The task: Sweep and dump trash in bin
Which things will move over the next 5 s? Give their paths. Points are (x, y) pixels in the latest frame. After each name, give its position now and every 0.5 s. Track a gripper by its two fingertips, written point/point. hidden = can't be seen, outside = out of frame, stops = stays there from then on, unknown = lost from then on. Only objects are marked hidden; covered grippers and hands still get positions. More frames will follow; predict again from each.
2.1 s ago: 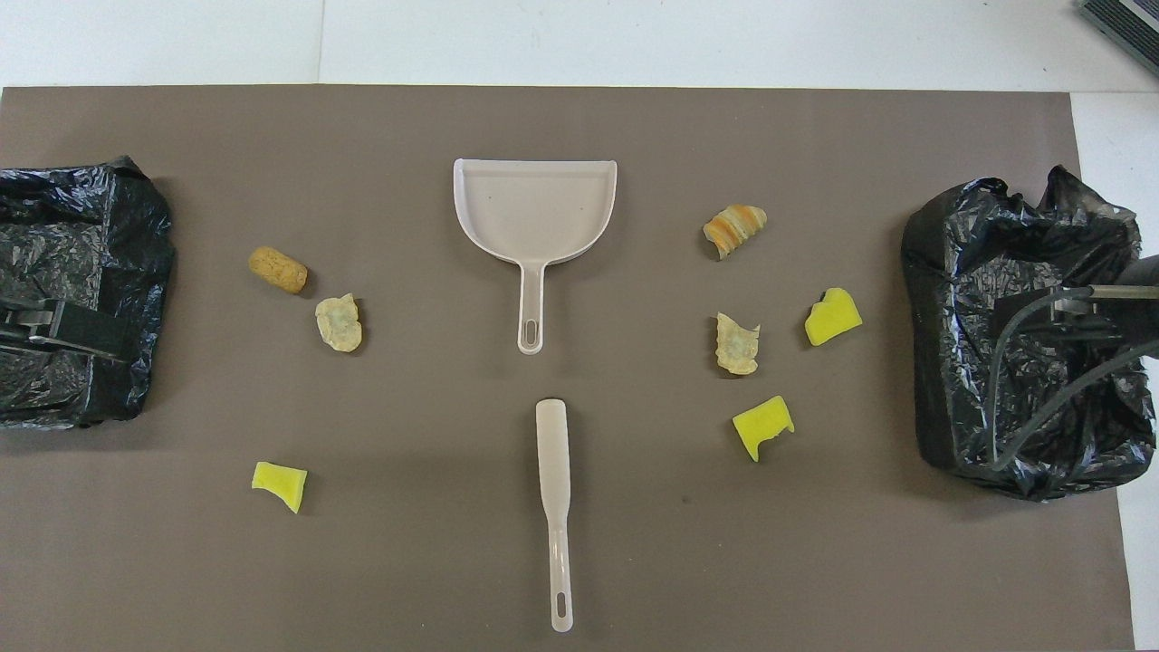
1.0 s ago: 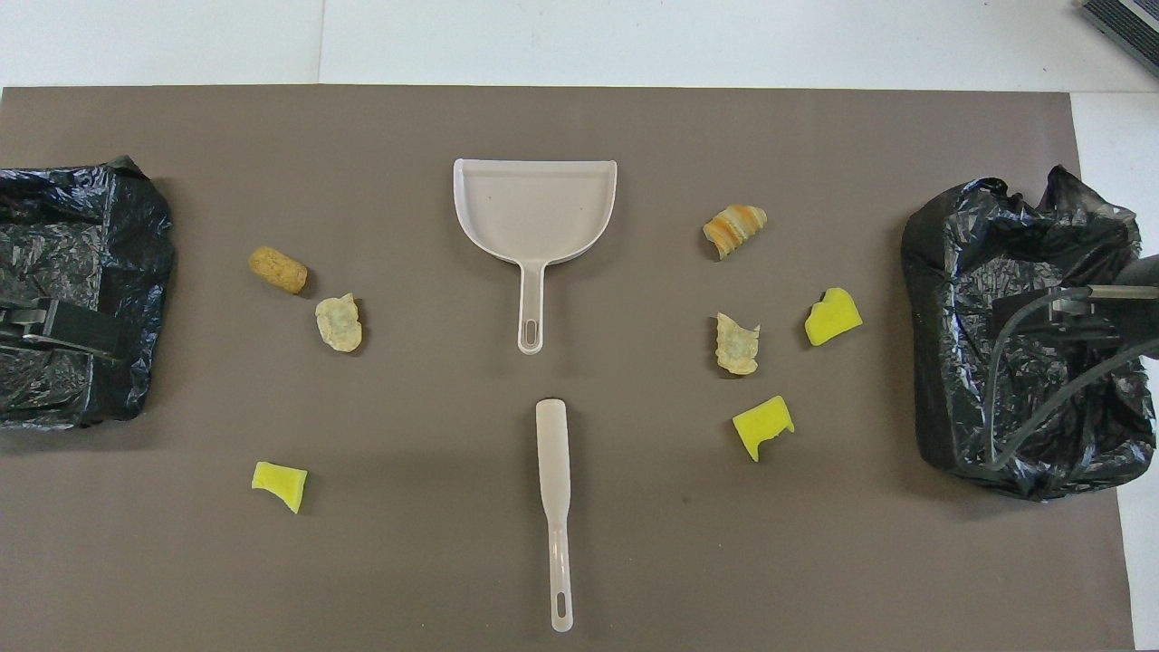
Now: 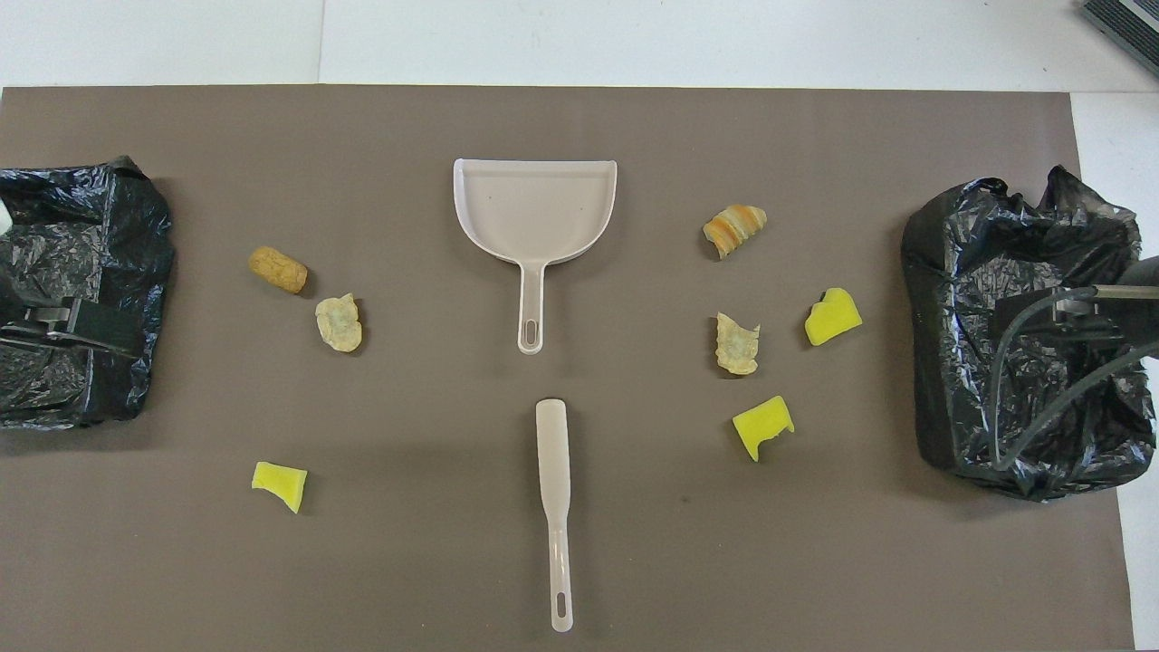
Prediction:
beige dustpan: (534, 221) (534, 221) (534, 221) (534, 221) (534, 221) (534, 221) (534, 221) (534, 221) (539, 221) (546, 212) (561, 196)
beige hand brush: (556, 507) (556, 507) (556, 507) (556, 507) (556, 507) (556, 507) (560, 511) (521, 519) (420, 498) (317, 428) (236, 348)
robot's left gripper: (134, 343)/(35, 340) (231, 338)/(147, 332) (387, 366)/(312, 352) (499, 433)/(425, 421) (577, 527)/(508, 516) (592, 567)/(531, 557) (569, 561)/(550, 558) (539, 579)/(519, 576) (425, 570)/(402, 570) (322, 487)/(299, 488) (243, 402)/(220, 403)
robot's right gripper: (1088, 334)/(992, 326) (1090, 341)/(994, 333) (1076, 323)/(981, 320) (940, 256)/(852, 247) (767, 221)/(692, 206) (639, 257)/(568, 242) (571, 282)/(504, 271) (562, 300)/(496, 293) (550, 306)/(516, 303) (554, 299)/(531, 298) (604, 271)/(582, 279)

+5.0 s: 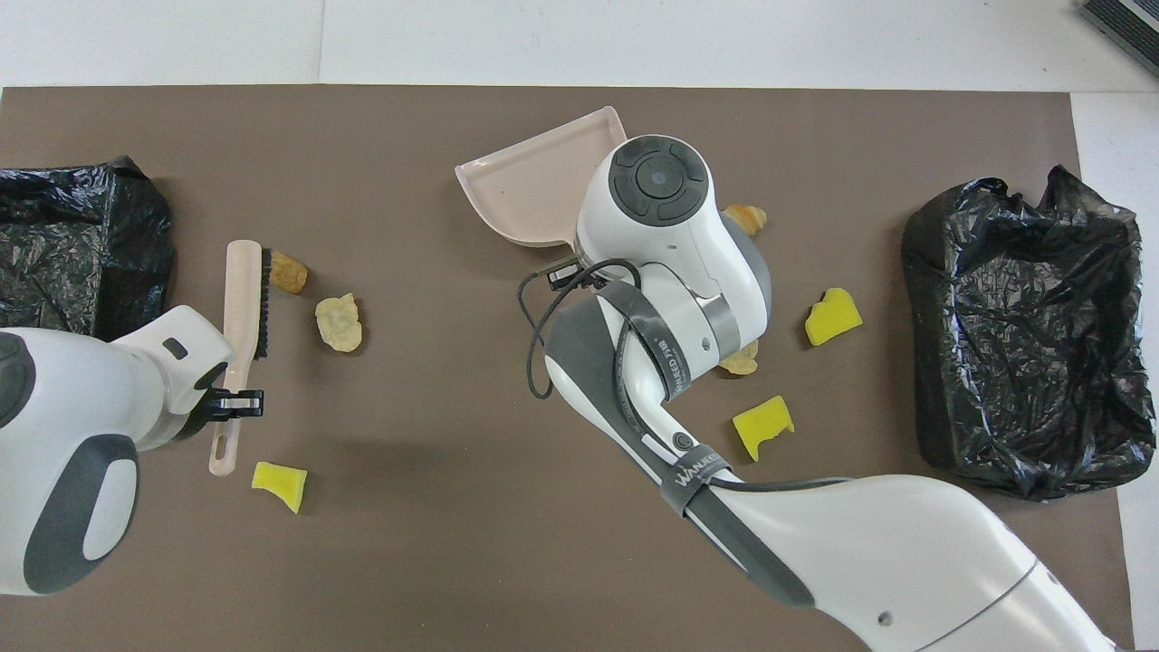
beige dustpan: (561, 194) (554, 256) (520, 333) (520, 351) (520, 351) (520, 351) (521, 353) (527, 356) stops
beige hand brush: (237, 350) (193, 302) (230, 304) (314, 334) (399, 381) (404, 401) (353, 443) (279, 515) (263, 558) (306, 512) (382, 449)
brown nugget: (277, 270) (277, 270) (291, 272) (374, 288) (463, 321) (514, 353) (536, 369) (543, 370) (553, 368) stops
pale croissant piece: (339, 322) (339, 322) (339, 322) (370, 333) (441, 371) (476, 388) (493, 397) (503, 401) (517, 404) stops
yellow-green sponge piece: (281, 484) (281, 484) (281, 484) (281, 484) hidden hidden hidden hidden (282, 482) (311, 454) (396, 394)
robot's left gripper: (245, 405)/(222, 406) (199, 352)/(177, 353) (225, 354)/(205, 352) (302, 379)/(284, 374) (407, 436)/(389, 430) (441, 462)/(421, 462) (385, 458)/(366, 471) (306, 523)/(288, 539) (302, 588)/(285, 606) (340, 554)/(321, 567) (412, 476)/(394, 485)
robot's right gripper: (602, 271)/(580, 279) (642, 299)/(626, 318) (618, 351)/(609, 374) (618, 368)/(611, 390) (618, 369)/(611, 391) (618, 369)/(611, 392) (618, 369)/(611, 392) (627, 356)/(624, 379) (636, 343)/(635, 367) stops

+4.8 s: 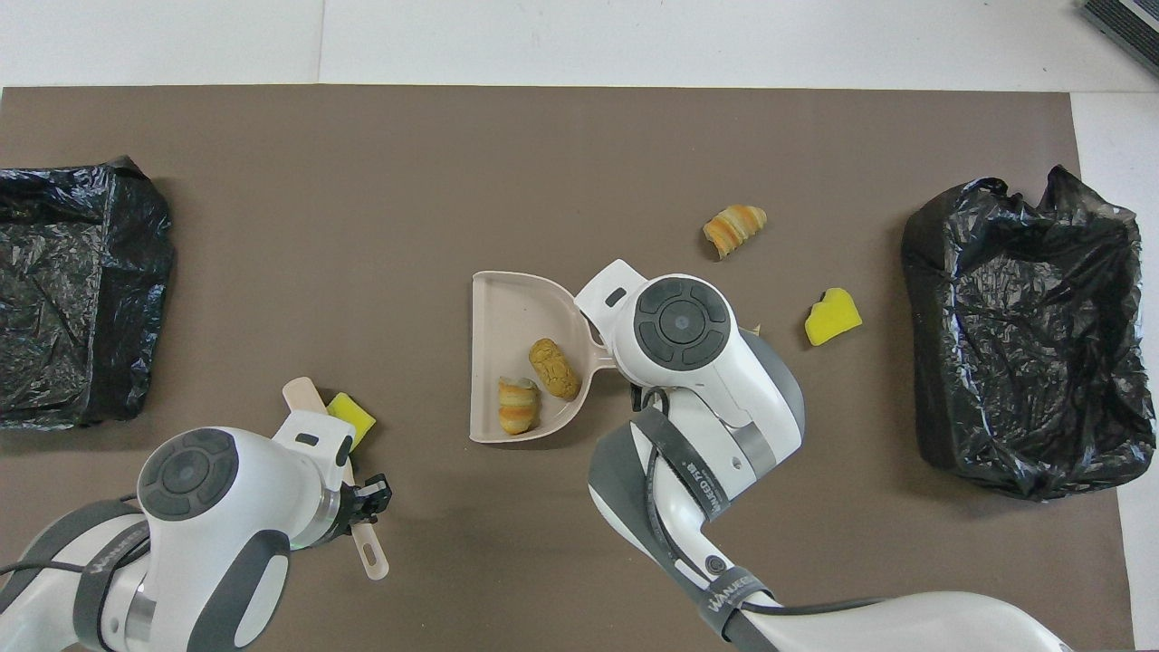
beige dustpan: (534, 359) (534, 359) (534, 359) (535, 357) (547, 340) (547, 340) (548, 343) (549, 344) (549, 344) (549, 344) (563, 337)
beige hand brush: (335, 473) (434, 423) (481, 427) (423, 402) (436, 401) (519, 426) (551, 450) (543, 461) (512, 466) (476, 474) (468, 484)
brown nugget: (554, 368) (554, 368) (554, 368) (555, 367) (567, 353) (567, 353) (568, 355) (569, 357) (569, 357) (569, 357) (582, 350)
pale croissant piece: (518, 404) (518, 404) (525, 402) (526, 401) (534, 388) (534, 388) (536, 390) (538, 391) (538, 391) (538, 391) (548, 385)
yellow-green sponge piece: (350, 418) (449, 367) (497, 352) (471, 372) (482, 362) (521, 356) (538, 357) (538, 360) (537, 360) (536, 360) (548, 353)
robot's left gripper: (369, 514)/(351, 524) (464, 465)/(446, 471) (516, 473)/(498, 479) (454, 445)/(436, 452) (469, 444)/(450, 452) (570, 467)/(550, 474) (586, 502)/(566, 509) (559, 513)/(539, 519) (518, 515)/(497, 520) (501, 524)/(480, 529) (492, 536)/(471, 541)
robot's right gripper: (636, 343)/(635, 367) (636, 343)/(635, 367) (636, 343)/(635, 367) (636, 344)/(635, 367) (648, 333)/(646, 357) stops

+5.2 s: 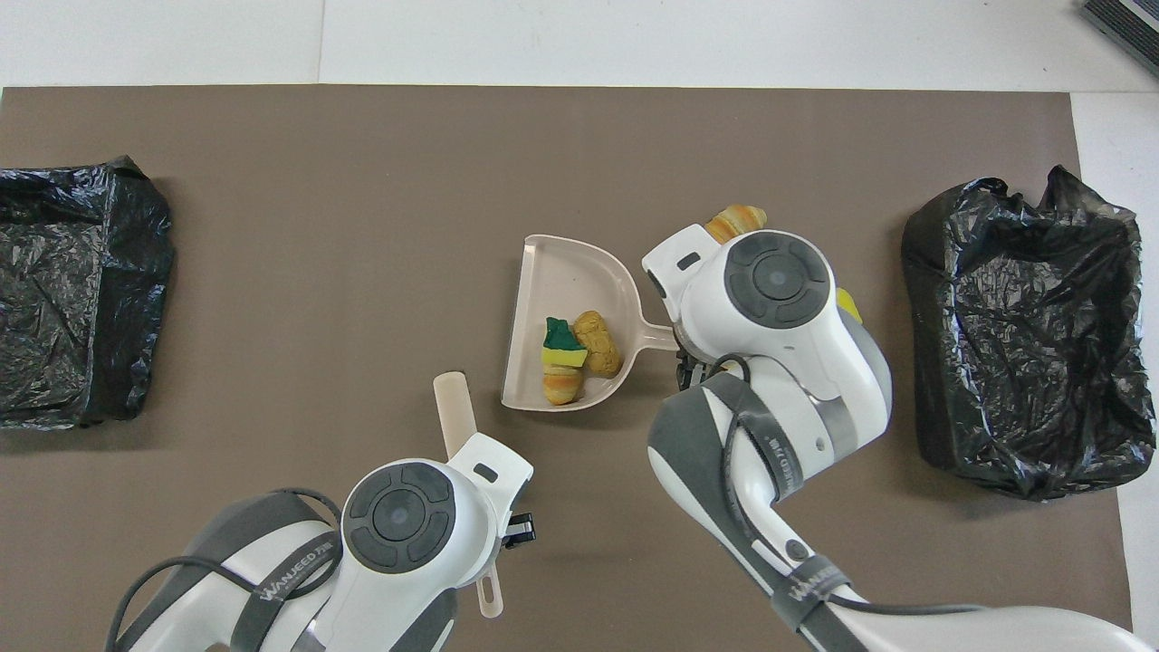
beige dustpan: (579, 328) (728, 287) (938, 279) (1070, 318) (1136, 340) (1129, 315) (1095, 270) (966, 239) (690, 225) (558, 247) (543, 253)
beige hand brush: (467, 489) (513, 521) (550, 547) (550, 556) stops
brown nugget: (598, 342) (748, 311) (946, 305) (1077, 340) (1106, 360) (1068, 363) (1032, 369) (1034, 368) hidden (1034, 368) (1034, 368)
pale croissant piece: (561, 379) (696, 340) (888, 325) (1017, 366) (1058, 393) (1024, 392) (992, 393) (992, 393) hidden (992, 393) (992, 393)
yellow-green sponge piece: (563, 344) (710, 302) (911, 289) (1036, 327) (1051, 351) (1010, 354) (976, 359) (976, 359) hidden (976, 359) (976, 359)
robot's left gripper: (494, 540)/(473, 546) (535, 573)/(515, 576) (576, 598)/(557, 603) (564, 611)/(544, 614) (564, 546)/(498, 569) (474, 415)/(401, 438) (335, 341)/(256, 356) (210, 353)/(121, 349) (203, 353)/(113, 348) (182, 336)/(85, 330) (157, 330)/(55, 324)
robot's right gripper: (686, 328)/(683, 352) (859, 310)/(851, 336) (1118, 320)/(1110, 346) outside outside outside outside (966, 292)/(941, 313) (714, 319)/(687, 324) (573, 333)/(548, 334) (564, 331)/(540, 332)

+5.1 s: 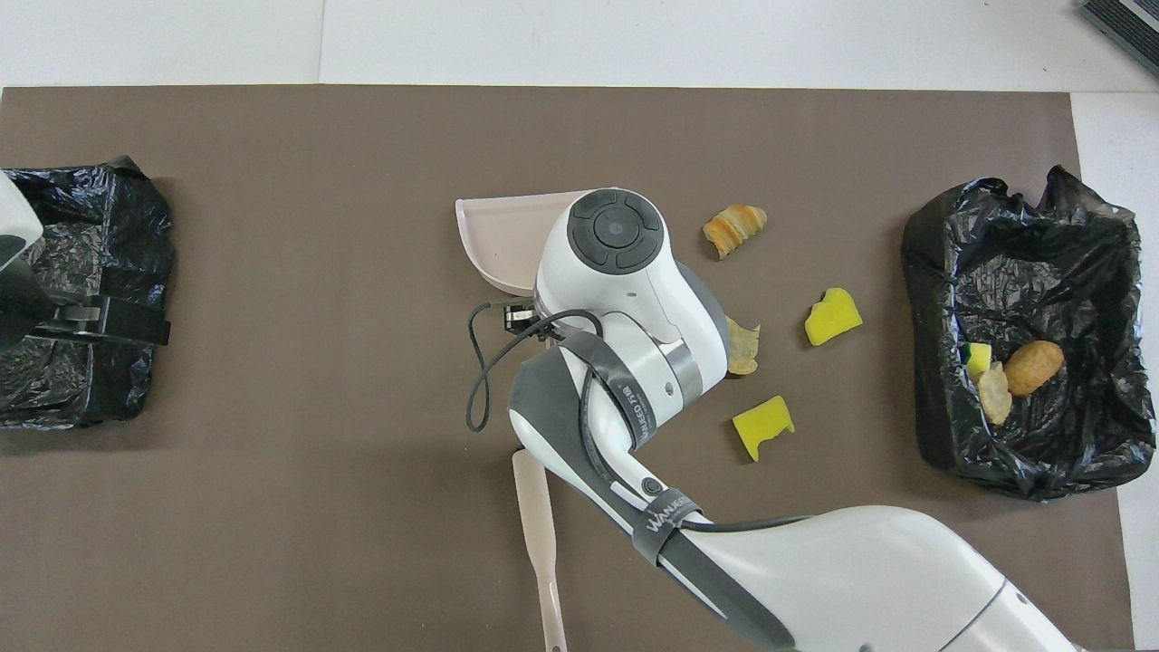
beige dustpan: (541, 254) (541, 250) (541, 250) (541, 250) (541, 250) (541, 250) (541, 250) (538, 244) (511, 223) (466, 193) (463, 247)
beige hand brush: (541, 556) (541, 556) (541, 556) (541, 556) (541, 556) (541, 556) (541, 556) (554, 554) (589, 530) (635, 488) (776, 408)
robot's left gripper: (156, 329)/(53, 323) (185, 305)/(88, 297) (326, 277)/(245, 259) (463, 278)/(389, 270) (556, 299)/(488, 302) (591, 327)/(534, 336) (579, 334)/(537, 340) (570, 339)/(548, 343) (508, 292)/(486, 294) (406, 280)/(386, 271) (371, 307)/(362, 287)
robot's right gripper: (563, 329)/(539, 330) (588, 321)/(523, 327) (708, 301)/(629, 300) (683, 409)/(602, 417) (604, 586)/(526, 597) (586, 627)/(514, 639) (582, 641)/(534, 649) (572, 645)/(552, 649) (614, 627)/(593, 629) (726, 515)/(705, 515) (842, 453)/(821, 455)

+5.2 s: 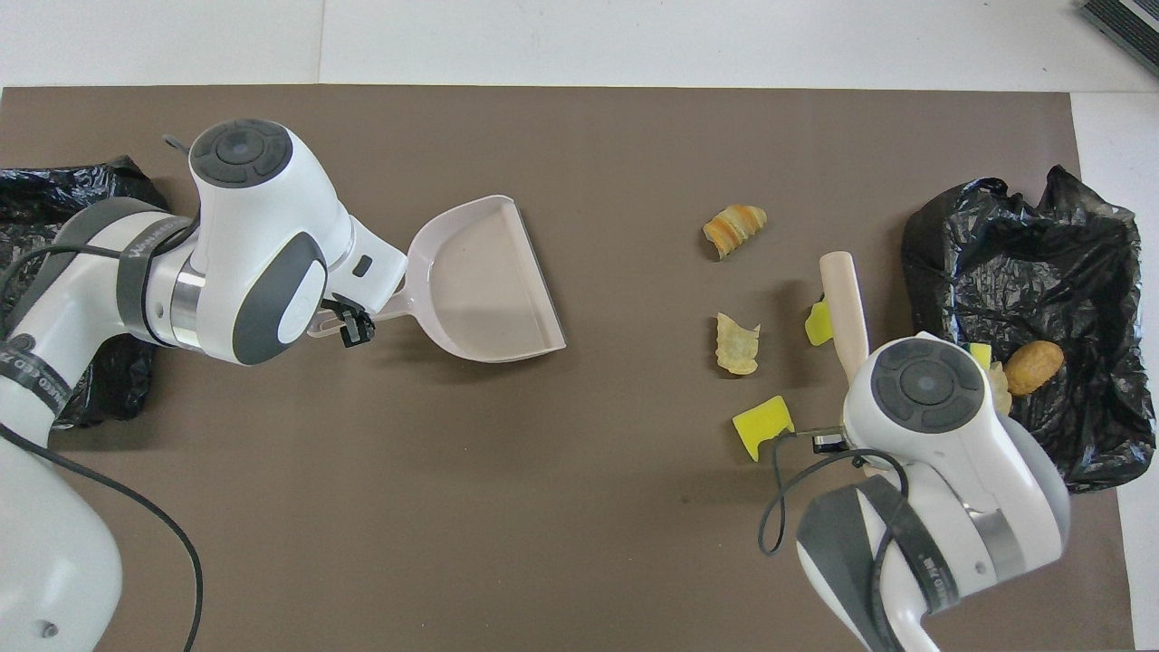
beige dustpan: (473, 290) (475, 327) (485, 356) (489, 366) (489, 366) (493, 368) (495, 370) (499, 372) (511, 380) (514, 381) (527, 389)
beige hand brush: (857, 366) (892, 354) (796, 368) (743, 375) (766, 375) (823, 433) (751, 416) (692, 398) (738, 367) (745, 355) (724, 337)
pale croissant piece: (735, 344) (735, 344) (708, 349) (689, 354) (667, 343) (655, 335) stops
yellow-green sponge piece: (831, 317) (831, 317) (755, 323) (711, 326) (684, 310) (659, 297) (657, 296) (654, 295) (639, 292) stops
yellow-green sponge piece: (762, 426) (762, 426) (762, 426) (762, 426) (762, 426) (761, 426) (704, 422) (655, 417) (668, 402) stops
robot's left gripper: (364, 329)/(359, 308) (363, 370)/(362, 347) (370, 388)/(368, 366) (373, 394)/(370, 372) (375, 398)/(370, 376) (384, 407)/(379, 385) (384, 407)/(380, 386) (387, 409)/(382, 387) (400, 417)/(396, 395) (420, 430)/(415, 408) (433, 437)/(427, 415)
robot's right gripper: (879, 442)/(857, 444) (901, 434)/(879, 435) (794, 456)/(775, 456) (708, 450)/(688, 449) (819, 476)/(797, 475) (813, 516)/(792, 515) (718, 496)/(699, 492) (667, 484)/(648, 480) (763, 453)/(741, 455) (760, 402)/(741, 410) (689, 440)/(671, 447)

